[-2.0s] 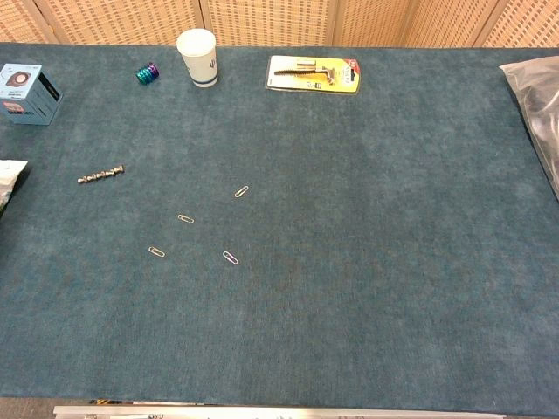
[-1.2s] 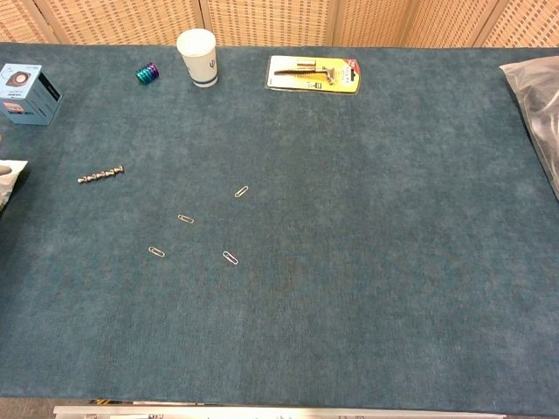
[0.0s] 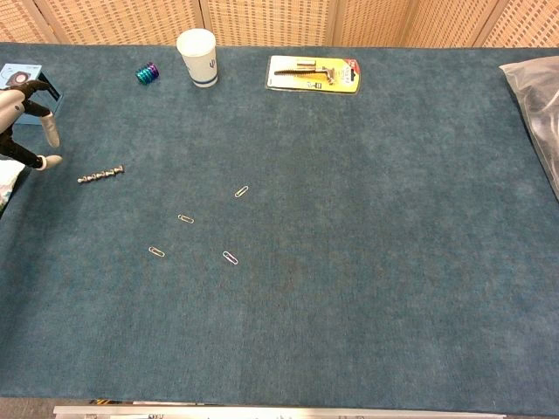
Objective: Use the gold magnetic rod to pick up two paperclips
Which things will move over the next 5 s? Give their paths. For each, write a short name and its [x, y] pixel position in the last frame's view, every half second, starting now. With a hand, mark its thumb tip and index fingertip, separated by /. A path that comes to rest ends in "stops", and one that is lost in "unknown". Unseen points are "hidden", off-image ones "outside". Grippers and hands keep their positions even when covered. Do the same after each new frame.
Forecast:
silver five-fingered robot hand: [60, 159]/[55, 145] [76, 169]/[72, 156] [85, 174]/[83, 161] [88, 178]/[85, 165] [91, 180]/[88, 169] stops

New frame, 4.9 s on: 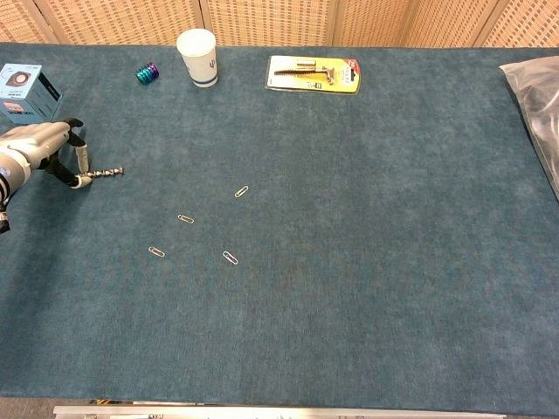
gold beaded magnetic rod: [101, 173] [103, 173] [107, 170] [111, 167] [112, 165] [108, 168] [108, 171] [113, 174] [120, 187] [136, 198] [155, 203]
silver five-fingered robot hand: [91, 180]/[85, 172] [93, 178]/[86, 171] [95, 175]/[89, 169] [98, 173]/[92, 167] [98, 169]/[91, 163] [93, 172]/[87, 164] [92, 174]/[86, 165] [96, 176]/[91, 168] [102, 188]/[98, 179] [121, 196]/[116, 188] [140, 201]/[137, 193]

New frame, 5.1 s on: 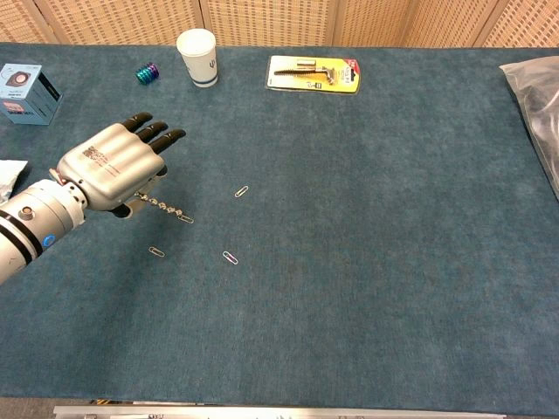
gold beaded magnetic rod: [159, 204] [162, 208] [153, 211] [140, 223] [136, 237] [133, 242] [132, 234] [108, 194] [93, 188] [100, 201] [97, 205]
metal paperclip: [186, 218] [183, 216] [176, 220] [165, 231] [161, 244] [158, 249] [157, 241] [135, 198] [119, 189] [126, 200] [122, 201]
metal paperclip: [156, 251] [156, 251] [156, 251] [156, 251] [156, 251] [156, 251] [156, 242] [134, 199] [117, 190] [125, 201] [121, 202]
silver five-fingered robot hand: [144, 203]/[141, 194] [148, 205]/[144, 197] [135, 209]/[132, 202] [123, 222]/[119, 213] [120, 237]/[115, 229] [115, 243]/[111, 234] [114, 237]/[109, 227] [93, 198]/[86, 189] [79, 193]/[72, 184] [75, 200]/[75, 187] [60, 193]/[64, 164]

